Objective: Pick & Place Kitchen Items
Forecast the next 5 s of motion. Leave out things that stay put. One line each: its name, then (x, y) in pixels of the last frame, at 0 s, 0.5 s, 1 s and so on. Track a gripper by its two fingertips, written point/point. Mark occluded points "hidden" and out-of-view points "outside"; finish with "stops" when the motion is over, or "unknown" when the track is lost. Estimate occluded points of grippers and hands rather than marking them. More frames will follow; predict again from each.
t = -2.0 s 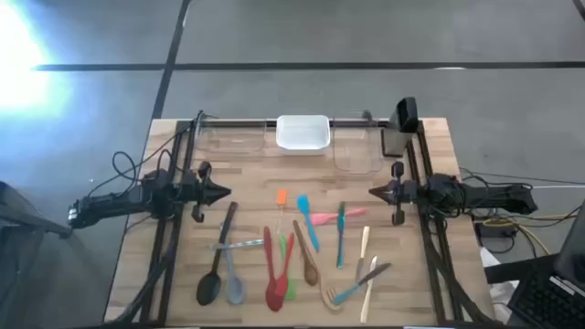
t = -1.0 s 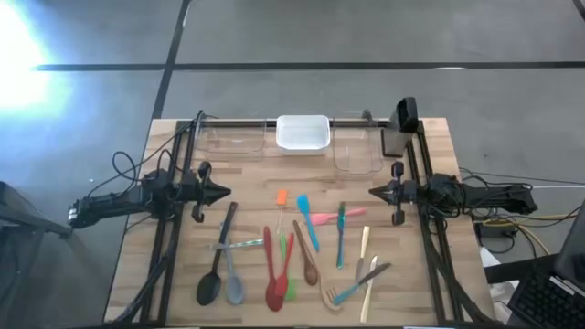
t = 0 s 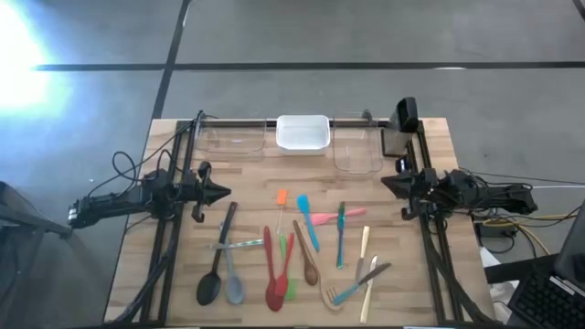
robot's left gripper: (231, 192)/(231, 193) (230, 188)/(230, 190) (220, 178)/(220, 179) (222, 179)/(222, 180) (224, 180)/(223, 181) (225, 181)/(225, 182) stops
robot's right gripper: (381, 180)/(381, 179) (379, 185)/(379, 185) (354, 188)/(354, 188) (340, 215)/(340, 215) (342, 233)/(342, 233) (346, 242)/(346, 242) (358, 265)/(358, 265) (354, 280)/(354, 272) (351, 298)/(349, 285) (353, 299)/(352, 288) (350, 293)/(349, 285)

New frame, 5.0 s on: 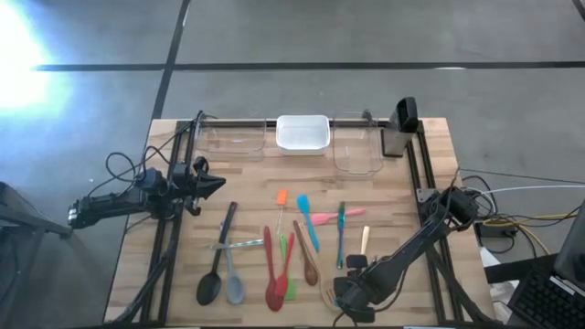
teal-handled knife: (362, 283) (360, 280) (360, 272) (354, 247) (344, 200) (334, 148) (325, 134) (318, 129) (310, 125) (312, 122) (311, 127)
robot's right gripper: (350, 293)/(349, 285) (350, 288)/(349, 286) (355, 280)/(355, 278) (345, 260)/(345, 259) (334, 214)/(334, 213) (325, 161)/(325, 160) (310, 124)/(310, 123) (307, 122)/(307, 121) (304, 121)/(304, 120) (300, 124)/(300, 123) (300, 133)/(300, 133)

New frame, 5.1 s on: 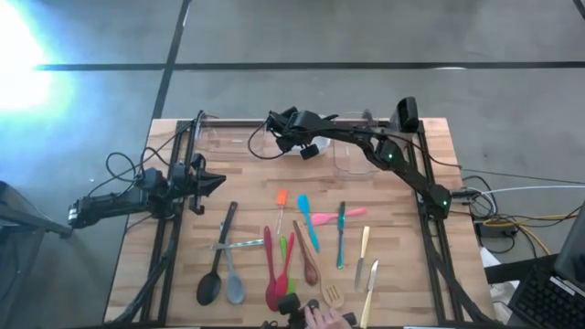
robot's right gripper: (300, 135)/(300, 134) (300, 138)/(298, 135) (299, 134)/(296, 128) (310, 138)/(310, 132) (321, 167)/(321, 163) (335, 208)/(335, 205) (355, 226)/(356, 224) (333, 223)/(335, 219) (309, 202)/(312, 194) (305, 197)/(311, 184) (297, 206)/(303, 194)

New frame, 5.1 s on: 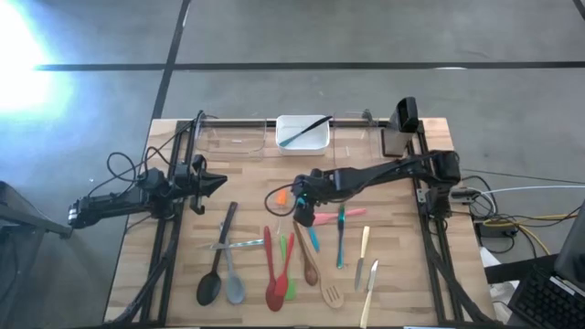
blue silicone spatula: (308, 222) (308, 222) (311, 219) (323, 206) (332, 202) (344, 174) (351, 140) (355, 129) (355, 137) (354, 142) (353, 145)
robot's right gripper: (296, 207)/(301, 195) (297, 212)/(304, 196) (302, 206)/(307, 195) (310, 201)/(310, 200) (314, 197)/(314, 197) (320, 163)/(320, 162) (340, 113)/(340, 113) (344, 115)/(345, 115) (343, 127)/(344, 126) (341, 133)/(342, 133) (343, 137)/(343, 137)

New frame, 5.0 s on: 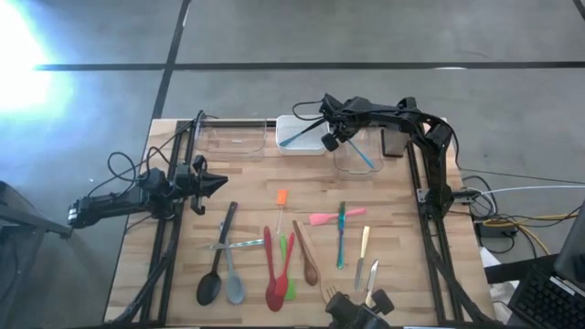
robot's right gripper: (343, 137)/(343, 137) (341, 137)/(342, 136) (341, 136)/(345, 133) (339, 123)/(342, 121) (337, 147)/(338, 144) (338, 199)/(339, 196) (334, 224)/(335, 221) (316, 236)/(316, 232) (319, 261)/(323, 251) (318, 274)/(326, 265) (318, 277)/(329, 266)

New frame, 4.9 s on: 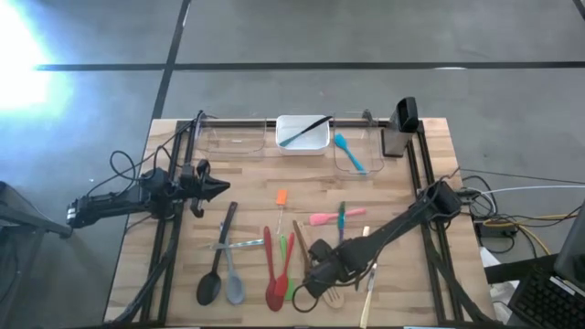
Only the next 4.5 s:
light wooden slotted spoon: (321, 268) (321, 268) (321, 267) (321, 266) (323, 265) (325, 264) (326, 263) (329, 260) (333, 258) (331, 243)
robot's right gripper: (318, 277)/(329, 266) (316, 278)/(326, 268) (321, 284)/(330, 274) (322, 277)/(332, 269) (325, 267)/(335, 259) (325, 265)/(333, 259) (328, 265)/(331, 262) (332, 263)/(335, 261) (333, 264)/(335, 262) (336, 247)/(339, 244)

